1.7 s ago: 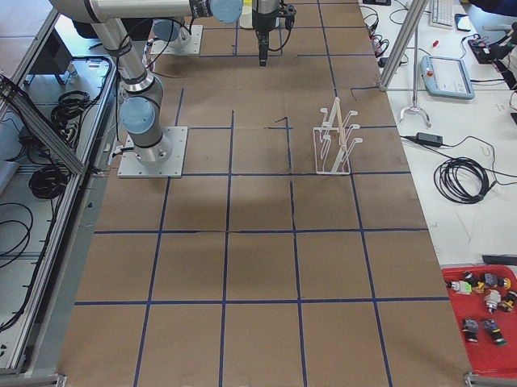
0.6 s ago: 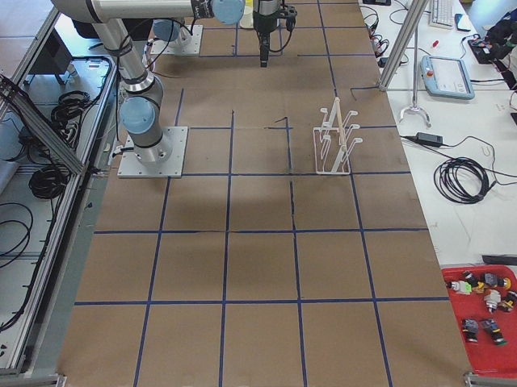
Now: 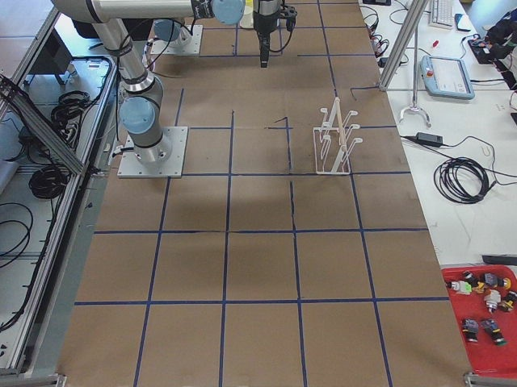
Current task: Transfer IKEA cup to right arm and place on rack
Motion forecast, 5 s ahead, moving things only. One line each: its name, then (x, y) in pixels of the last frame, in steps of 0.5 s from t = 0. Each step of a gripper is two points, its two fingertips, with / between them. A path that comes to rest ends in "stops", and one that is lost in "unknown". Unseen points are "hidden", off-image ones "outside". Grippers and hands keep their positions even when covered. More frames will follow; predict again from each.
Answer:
robot's left gripper: outside outside outside outside (275, 2)/(275, 10) (275, 11)/(275, 20) (273, 13)/(274, 21) (274, 15)/(275, 19) (276, 15)/(276, 15) outside outside
robot's right gripper: (264, 51)/(264, 67) (264, 51)/(264, 67) (265, 51)/(264, 68) (265, 52)/(265, 68) (265, 52)/(265, 68) (265, 52)/(265, 68) (265, 52)/(265, 68) (265, 55)/(265, 71) (269, 55)/(267, 71) (284, 50)/(278, 68) (295, 34)/(289, 56)

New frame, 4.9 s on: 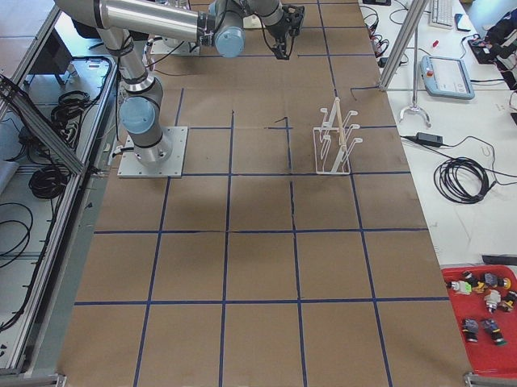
robot's left gripper: outside outside outside outside (318, 5)/(318, 5) (312, 13)/(312, 13) (306, 20)/(306, 20) (301, 22)/(301, 22) stops
robot's right gripper: (294, 37)/(288, 58) (298, 24)/(293, 48) (297, 18)/(291, 43) (298, 12)/(288, 35) (298, 15)/(287, 36) (296, 17)/(284, 37) (302, 18)/(289, 36) (309, 17)/(295, 35) (313, 20)/(300, 38) (317, 21)/(303, 39) (318, 20)/(304, 38)

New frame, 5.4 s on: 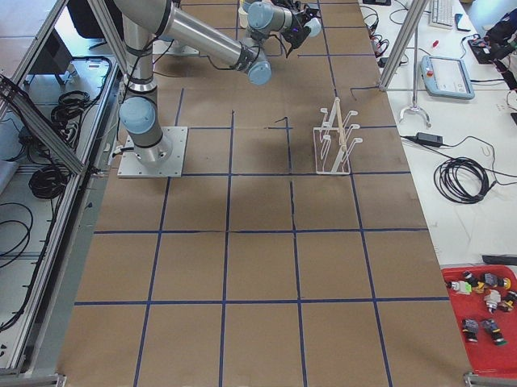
light blue cup: (312, 27) (312, 27) (313, 27) (313, 27) (313, 27) (313, 27) (326, 39) (339, 51) (352, 62) (362, 75) (365, 94)
robot's left gripper: (302, 22)/(302, 22) (302, 22)/(302, 22) (303, 21)/(302, 21) (303, 21)/(302, 21) (307, 19)/(300, 20) (309, 17)/(297, 18) (313, 4)/(299, 5) outside outside outside outside
robot's right gripper: (319, 19)/(305, 37) (318, 19)/(305, 36) (317, 20)/(306, 35) (317, 21)/(307, 33) (317, 20)/(307, 33) (318, 21)/(308, 34) (331, 32)/(321, 45) (339, 41)/(333, 58) (349, 53)/(349, 69) (364, 69)/(368, 83) (366, 86)/(369, 100)

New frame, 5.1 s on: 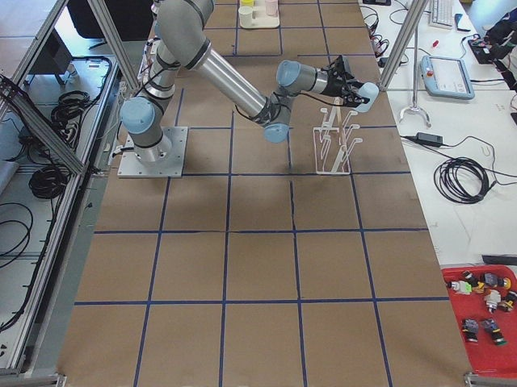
light blue cup: (366, 97) (362, 105) (357, 113) (354, 120) stops
robot's left gripper: outside outside outside outside outside (253, 3)/(253, 10) (249, 13)/(250, 20) (245, 15)/(245, 23) (246, 17)/(246, 22) (251, 13)/(251, 13) outside
robot's right gripper: (365, 88)/(369, 101) (364, 94)/(367, 107) (359, 98)/(362, 111) (357, 94)/(361, 113) (357, 85)/(362, 104) (353, 54)/(359, 73) (336, 31)/(342, 51) (325, 16)/(329, 40) (316, 10)/(315, 36) (312, 12)/(305, 37) (309, 10)/(301, 33)

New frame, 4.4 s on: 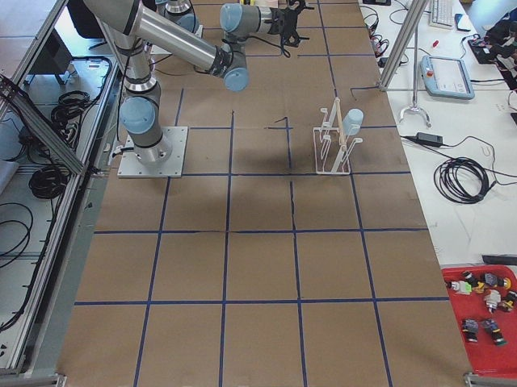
white cup: hidden hidden hidden hidden hidden hidden (327, 0) (316, 6) (305, 13) (301, 17) (301, 19)
robot's left gripper: (249, 15)/(249, 16) outside outside outside outside outside outside (302, 8)/(302, 8) (296, 13)/(296, 13) stops
robot's right gripper: (313, 12)/(307, 38) (310, 10)/(301, 34) (308, 13)/(299, 35) (308, 14)/(299, 36) (309, 15)/(300, 37) (309, 15)/(300, 37) (310, 16)/(300, 36) (311, 19)/(300, 39) (307, 20)/(295, 39) (306, 16)/(294, 35) (308, 12)/(296, 31)

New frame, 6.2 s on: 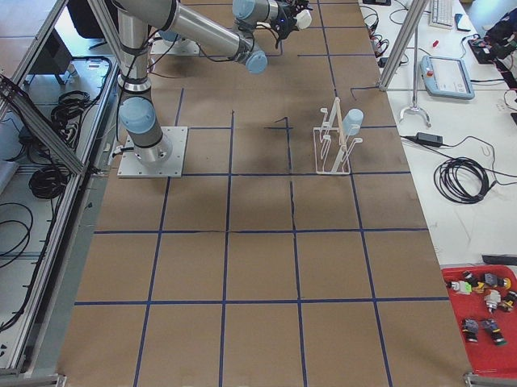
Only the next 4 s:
white cup: (302, 19) (302, 19) (302, 18) (302, 18) (302, 18) (311, 24) (321, 33) (334, 51) (347, 67)
robot's left gripper: (293, 15)/(292, 15) (293, 15)/(292, 15) (293, 15)/(293, 15) (298, 14)/(288, 15) (302, 8)/(286, 9) outside outside outside outside
robot's right gripper: (311, 12)/(299, 30) (311, 12)/(300, 29) (311, 13)/(302, 27) (311, 13)/(302, 27) (310, 13)/(302, 26) (316, 16)/(307, 29) (329, 26)/(323, 42) (343, 41)/(339, 59) (355, 66)/(354, 84)

